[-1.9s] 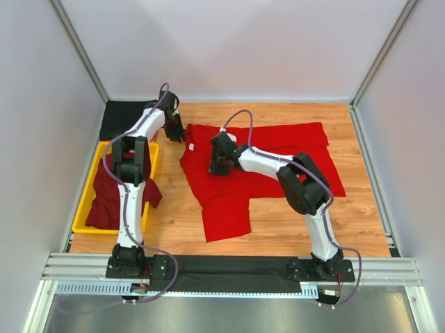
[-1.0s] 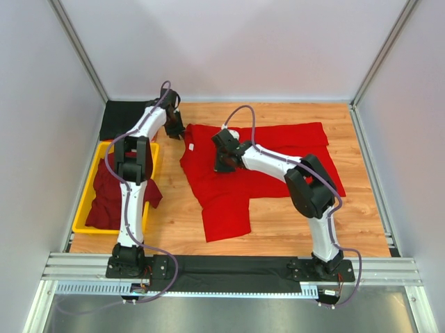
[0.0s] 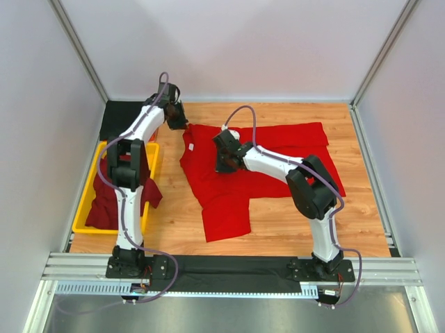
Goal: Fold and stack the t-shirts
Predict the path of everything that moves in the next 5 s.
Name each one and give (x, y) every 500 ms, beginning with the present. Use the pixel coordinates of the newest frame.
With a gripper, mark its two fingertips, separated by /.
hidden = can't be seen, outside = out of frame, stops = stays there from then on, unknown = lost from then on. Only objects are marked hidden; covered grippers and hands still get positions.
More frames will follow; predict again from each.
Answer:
robot's left gripper: (187, 128)/(187, 128) (188, 137)/(188, 137) (187, 136)/(187, 136) (187, 136)/(187, 136) (187, 136)/(190, 134) (192, 121)/(195, 120) (186, 127)/(187, 126) (182, 125)/(184, 124) (177, 106)/(181, 105) (186, 195)/(193, 195) (196, 220)/(205, 218)
robot's right gripper: (218, 171)/(218, 171) (220, 174)/(220, 174) (226, 172)/(226, 172) (230, 175)/(230, 175) (231, 176)/(236, 177) (251, 143)/(254, 145) (285, 138)/(287, 140) (301, 135)/(303, 138) (305, 126)/(311, 133) (305, 176)/(313, 185) (325, 188)/(331, 197)

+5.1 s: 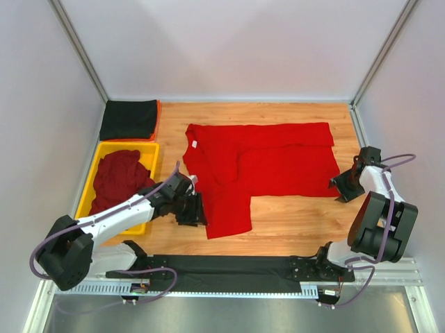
bright red t-shirt: (256, 168) (256, 168) (256, 168) (255, 169) (255, 169) (255, 169) (256, 171) (258, 171) (260, 163) (259, 159) (259, 157)
robot's left gripper: (198, 225)/(207, 223) (201, 234)/(209, 233) (208, 235)/(208, 235) (204, 237)/(204, 237) (207, 235)/(207, 235) (207, 237)/(207, 237) (203, 232)/(203, 232) (207, 217)/(207, 217) (201, 170)/(201, 170) (201, 145)/(201, 145) (197, 138)/(197, 138)
robot's right gripper: (330, 189)/(336, 198) (334, 188)/(340, 198) (336, 191)/(343, 201) (338, 193)/(344, 203) (336, 193)/(343, 203) (337, 194)/(343, 203) (344, 197)/(344, 197) (342, 199)/(342, 199) (337, 173)/(337, 173) (332, 163)/(332, 163) (332, 161)/(332, 161)

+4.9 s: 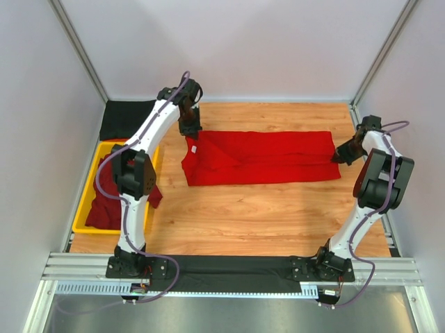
robot's left gripper: (197, 139)/(197, 139) (197, 137)/(197, 137) (196, 135)/(196, 135) (195, 133)/(199, 132) (185, 144)/(194, 142) (189, 177)/(195, 176) (178, 175)/(186, 174) (192, 170)/(200, 169) (176, 170)/(184, 166) (179, 171)/(186, 168) (180, 173)/(187, 170)
robot's right gripper: (333, 161)/(333, 161) (332, 159)/(332, 159) (330, 156)/(330, 156) (329, 150)/(332, 154) (329, 157)/(332, 162) (327, 168)/(330, 172) (330, 177)/(333, 180) (290, 152)/(295, 154) (218, 148)/(222, 147) (214, 153)/(219, 152) (213, 158)/(218, 157)

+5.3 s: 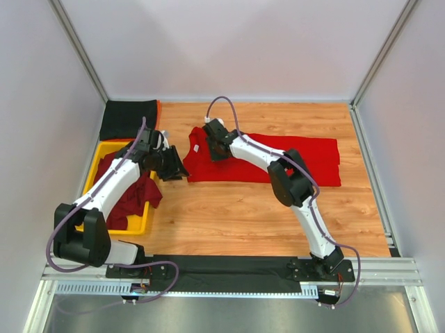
robot's left gripper: (182, 178)/(188, 175) (184, 179)/(189, 176) (184, 179)/(191, 176) (190, 174)/(196, 170) (198, 166)/(203, 163) (195, 167)/(201, 165) (192, 169)/(198, 166) (190, 170)/(196, 167) (189, 164)/(196, 161) (192, 159)/(199, 157) (185, 165)/(191, 164)
robot's right gripper: (216, 159)/(218, 158) (220, 156)/(220, 156) (227, 147)/(227, 147) (220, 149)/(221, 148) (224, 147)/(224, 147) (225, 145)/(225, 145) (237, 134)/(237, 134) (247, 126)/(247, 126) (249, 133)/(253, 133) (276, 157)/(280, 158) (289, 171)/(293, 173)

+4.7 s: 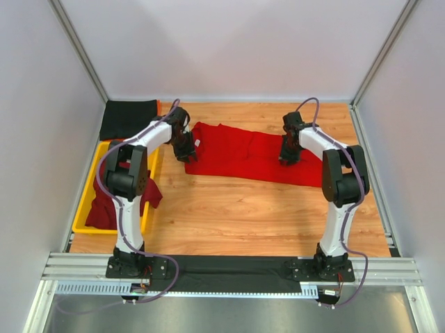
robot's left gripper: (191, 163)/(197, 161) (185, 164)/(191, 162) (195, 167)/(199, 166) (184, 168)/(187, 168) (180, 169)/(184, 168) (194, 165)/(197, 164) (189, 156)/(192, 155) (195, 140)/(201, 139) (203, 143)/(208, 141) (212, 130)/(217, 127) (205, 138)/(212, 135)
robot's right gripper: (282, 164)/(286, 165) (290, 172)/(293, 173) (290, 169)/(293, 170) (297, 179)/(300, 180) (299, 178)/(302, 179) (304, 175)/(307, 176) (312, 197)/(315, 199) (317, 176)/(321, 178) (334, 187)/(337, 190) (336, 190)/(340, 194) (314, 162)/(320, 166)

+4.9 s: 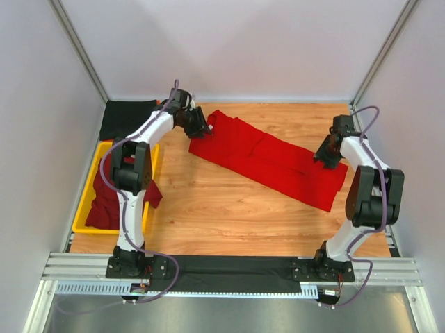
bright red t-shirt: (266, 159) (267, 157) (265, 154) (262, 155) (261, 161) (261, 162) (262, 162) (258, 159) stops
robot's left gripper: (206, 137)/(212, 134) (206, 141)/(211, 139) (206, 130)/(211, 126) (197, 114)/(204, 109) (197, 146)/(205, 141) (197, 137)/(205, 134) (193, 134)/(196, 133) (194, 118)/(195, 117) (191, 124)/(198, 120) (194, 157)/(203, 154) (236, 203)/(246, 202)
robot's right gripper: (316, 163)/(323, 167) (309, 171)/(316, 175) (291, 177)/(299, 179) (286, 198)/(293, 199) (277, 209)/(284, 211) (275, 192)/(284, 194) (276, 186)/(284, 187) (275, 181)/(283, 182) (276, 200)/(283, 200) (262, 219)/(269, 219) (283, 175)/(292, 178)

